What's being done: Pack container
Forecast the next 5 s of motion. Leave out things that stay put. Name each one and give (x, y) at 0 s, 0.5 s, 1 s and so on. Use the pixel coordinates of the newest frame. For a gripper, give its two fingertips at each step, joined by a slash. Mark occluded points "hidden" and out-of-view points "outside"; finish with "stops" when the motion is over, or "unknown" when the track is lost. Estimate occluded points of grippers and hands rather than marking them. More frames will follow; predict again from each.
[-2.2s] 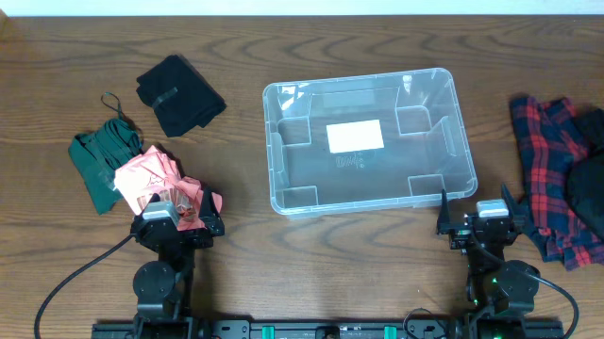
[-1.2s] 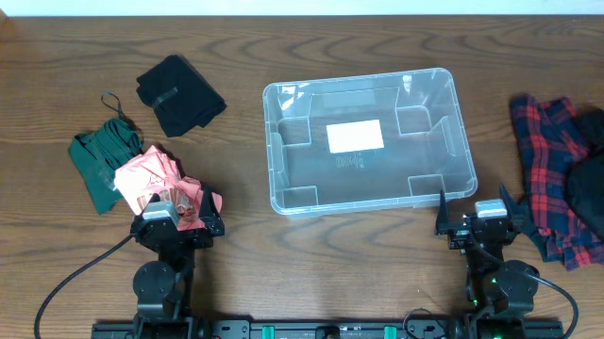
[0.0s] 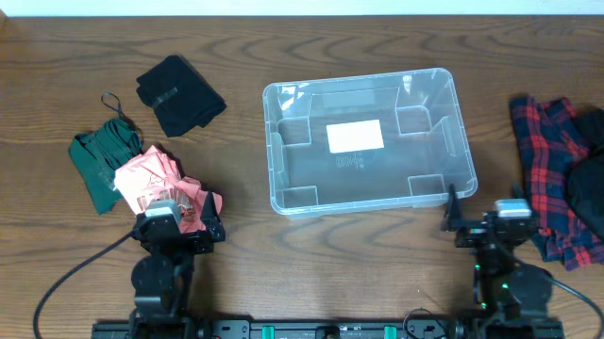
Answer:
large black garment: (591, 177) (591, 177) (591, 177) (590, 177) (589, 175) (589, 175) (589, 175) (589, 175) (581, 142) (512, 77) (418, 97)
red plaid shirt: (561, 181) (561, 180) (561, 179) (562, 177) (565, 172) (560, 174) (559, 175) (559, 175) (544, 171) (529, 167) (530, 165)
dark navy folded garment: (547, 209) (547, 209) (547, 209) (547, 209) (547, 209) (547, 209) (547, 209) (547, 209) (538, 204) (528, 200) (528, 200)
robot's left gripper: (161, 200)/(210, 194) (144, 176)/(200, 168) (154, 169)/(207, 162) stops
robot's right gripper: (456, 183)/(515, 184) (484, 152)/(545, 160) (547, 133)/outside (565, 161)/outside (597, 168)/(597, 169) (597, 158)/outside (600, 169)/outside outside (602, 156)/(602, 156) (565, 82)/(565, 82) (412, 106)/(412, 106)

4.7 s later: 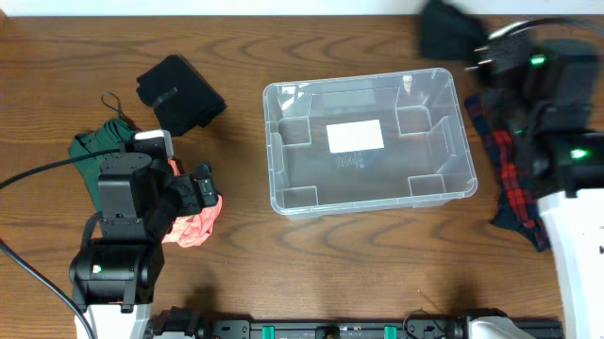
clear plastic bin: (369, 141) (366, 139) (361, 137) (359, 136) (359, 136) (359, 136) (359, 136) (359, 134) stops
large black garment: (472, 57) (382, 124) (348, 149) (350, 147) (350, 147) (350, 147) (350, 147) (350, 145) stops
red plaid shirt: (529, 167) (531, 164) (531, 163) (531, 163) (531, 163) (532, 158) (439, 101) (382, 112) (354, 133) (352, 137) (355, 140)
dark navy folded garment: (528, 200) (528, 200) hidden hidden (528, 200) (521, 195) (514, 187) stops
robot's right gripper: (496, 76)/(496, 76) (379, 129)/(379, 129) (350, 158)/(365, 133) (485, 96)/(540, 85) (490, 162)/(534, 159) (527, 155)/(528, 155) (469, 77)/(471, 77) (354, 135)/(354, 134) (352, 118)/(376, 94) (335, 112)/(345, 103) (327, 160)/(333, 156)

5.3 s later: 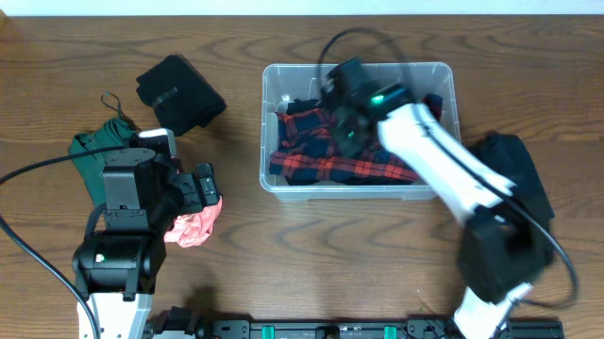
dark navy folded garment: (512, 186) (512, 186) (512, 186) (511, 186) (499, 161) (422, 65) (322, 97) (315, 110) stops
robot's left gripper: (158, 173)/(210, 167) (158, 173)/(210, 167) (158, 174)/(211, 167) (158, 174)/(210, 167) (158, 174)/(210, 168) (158, 174)/(210, 168) (158, 176)/(211, 169) (158, 176)/(211, 169) (158, 176)/(211, 169) (150, 187)/(202, 176) (116, 233)/(149, 197)
robot's right gripper: (347, 136)/(364, 127) (499, 128)/(539, 136) (484, 176)/(522, 186) (488, 185)/(511, 188) (518, 156)/(519, 156) (422, 83)/(423, 82) (334, 98)/(334, 97) (313, 112)/(333, 84) (323, 107)/(327, 103) (340, 102)/(352, 94) (454, 102)/(479, 99)

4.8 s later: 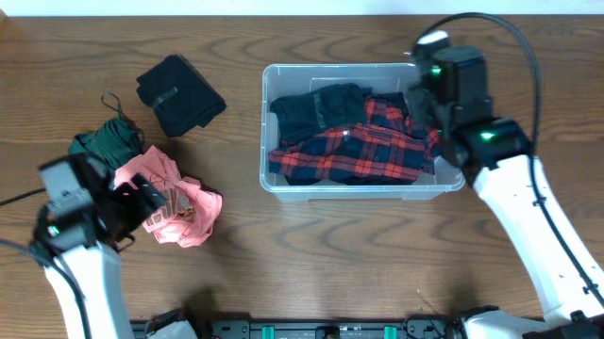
pink printed shirt: (169, 195) (179, 191) (190, 174) (230, 115) (369, 98) (426, 123) (419, 133) (415, 138) stops
robot's left gripper: (111, 227)/(151, 193) (139, 224)/(168, 193) (175, 179)/(176, 178) (231, 120)/(232, 120) (374, 121)/(375, 122) (413, 130)/(416, 131) (364, 125)/(394, 127) (193, 91)/(232, 78) (163, 109)/(189, 86) (153, 111)/(181, 88) (149, 118)/(179, 95)
robot's right gripper: (425, 87)/(449, 80) (467, 108)/(492, 107) (476, 107)/(497, 106) (522, 110)/(546, 113) (525, 115)/(548, 118) (525, 116)/(548, 119) (525, 116)/(548, 120) (525, 116)/(548, 120) (523, 118)/(546, 121) (518, 121)/(542, 124) (516, 121)/(539, 124)

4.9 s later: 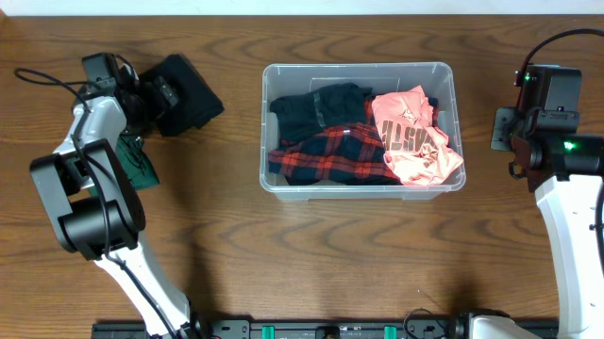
black folded garment with tape: (179, 95) (187, 91) (219, 84) (320, 113) (351, 133) (356, 139) stops
green folded garment: (112, 163) (112, 163) (112, 163) (112, 163) (112, 163) (112, 163) (112, 163) (114, 163) (135, 152) (176, 88) (311, 123)
robot's left gripper: (149, 120)/(178, 96) (174, 105)/(181, 98) (186, 88)/(188, 88) (317, 119)/(319, 120) (342, 136)/(361, 148) (195, 78)/(250, 89) (42, 160)/(85, 131) (84, 184)/(112, 155) (121, 161)/(122, 159) (177, 93)/(178, 93) (298, 125)/(300, 126)

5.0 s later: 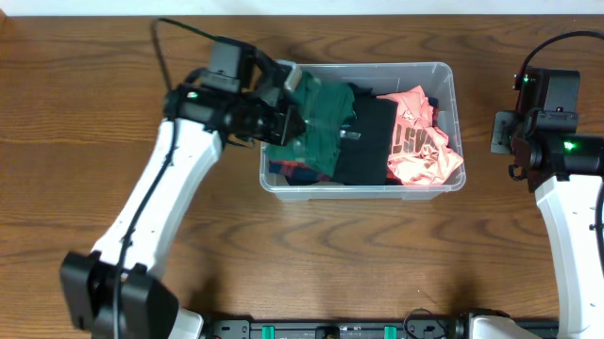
green folded garment: (311, 123) (307, 128) (304, 133) stops
robot's left gripper: (298, 125)/(300, 126) (256, 117)/(298, 129) (268, 81)/(313, 98) (300, 120)/(336, 134) (322, 64)/(365, 89) (349, 105)/(384, 126) (338, 94)/(375, 117) (194, 67)/(245, 76) (121, 105)/(175, 99) (125, 190)/(183, 183) (138, 240)/(194, 232)
robot's right gripper: (514, 126)/(538, 128) (514, 126)/(539, 128) (511, 126)/(535, 128) (510, 126)/(534, 128) (509, 126)/(533, 128) (510, 127)/(533, 129) (509, 127)/(533, 129) (483, 100)/(518, 99) (477, 113)/(516, 114) (479, 171)/(539, 182) (464, 223)/(520, 234)

